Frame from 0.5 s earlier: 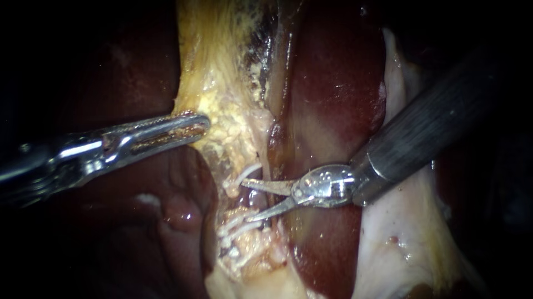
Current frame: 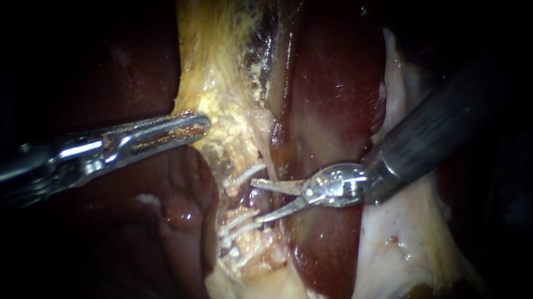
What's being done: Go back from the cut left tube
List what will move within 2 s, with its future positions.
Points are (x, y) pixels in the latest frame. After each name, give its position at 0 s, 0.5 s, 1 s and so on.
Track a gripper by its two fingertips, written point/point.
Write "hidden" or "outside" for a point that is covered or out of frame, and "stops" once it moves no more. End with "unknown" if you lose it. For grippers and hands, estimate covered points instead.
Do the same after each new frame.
yellow gallbladder with clipped duct: (227, 86) (227, 86) (227, 86) (236, 85) (247, 83)
left gripper: (208, 119)/(207, 127) (209, 119)/(207, 127) (209, 119)/(207, 127) (225, 115)/(224, 124) (246, 110)/(244, 120)
right gripper: (251, 182)/(255, 220) (276, 167)/(284, 208) (301, 152)/(312, 197) (305, 149)/(317, 194) (303, 148)/(316, 194)

